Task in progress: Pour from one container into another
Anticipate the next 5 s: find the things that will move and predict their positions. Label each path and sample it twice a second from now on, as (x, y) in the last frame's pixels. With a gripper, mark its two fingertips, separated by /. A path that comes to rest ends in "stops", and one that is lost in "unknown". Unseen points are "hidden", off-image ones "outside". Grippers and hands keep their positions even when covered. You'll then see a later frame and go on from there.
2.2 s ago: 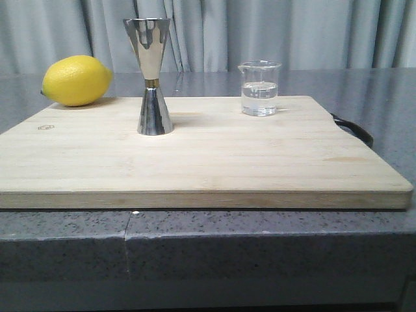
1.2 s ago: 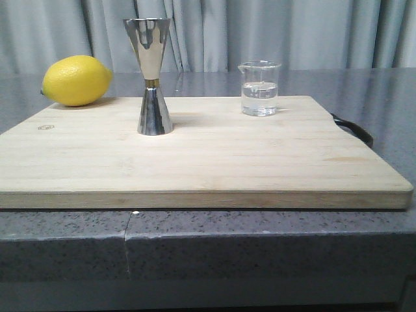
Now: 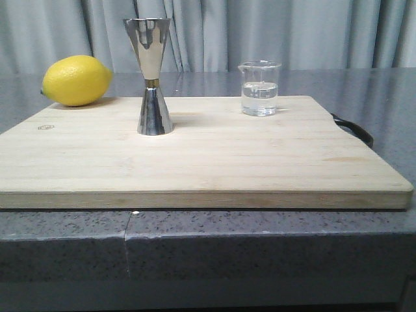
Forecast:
robot's left gripper: outside outside outside outside outside (18, 55)/(56, 57) (110, 66)/(148, 70) (135, 65)/(172, 65) (148, 79)/(184, 81) (154, 84)/(180, 86) (162, 83)/(172, 84)
robot's right gripper: outside outside outside outside outside (390, 76)/outside (365, 89)/(400, 93) (364, 80)/(399, 85) (364, 73)/(398, 78) stops

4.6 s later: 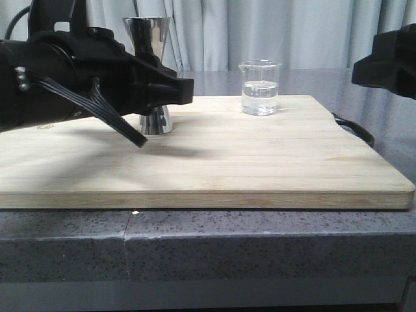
steel double-cone jigger: (151, 77) (150, 75) (155, 60) (161, 44) (163, 38) (164, 39) (164, 39) (164, 39) (164, 39) (168, 44) (172, 50)
small glass beaker with clear liquid: (260, 88) (260, 88) (260, 88) (260, 88) (260, 88) (260, 88) (260, 88) (259, 87) (258, 87) (255, 50) (251, 3)
robot's left gripper: (156, 84)/(177, 85) (162, 83)/(173, 84) (174, 35)/(186, 34) (177, 39)/(188, 38) (177, 39)/(189, 38) (178, 40)/(189, 39) (178, 40)/(189, 39) (178, 40)/(189, 39) (178, 40)/(189, 39) (180, 53)/(191, 52) (188, 59)/(199, 59)
robot's right gripper: (364, 73)/(398, 78) (359, 64)/(393, 69) (314, 80)/(343, 83) (275, 74)/(302, 74) (257, 75)/(282, 74) (246, 80)/(277, 78) (240, 88)/(271, 85) (239, 89)/(270, 85) (235, 91)/(256, 87) (237, 70)/(258, 67) outside

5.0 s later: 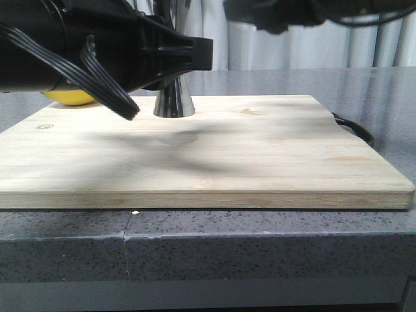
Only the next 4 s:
steel double-cone jigger: (172, 50) (184, 49) (200, 50) (207, 51) stops
robot's left gripper: (188, 59)/(199, 59) (201, 59)/(212, 59) (217, 59)/(229, 59) (227, 60)/(239, 60) stops

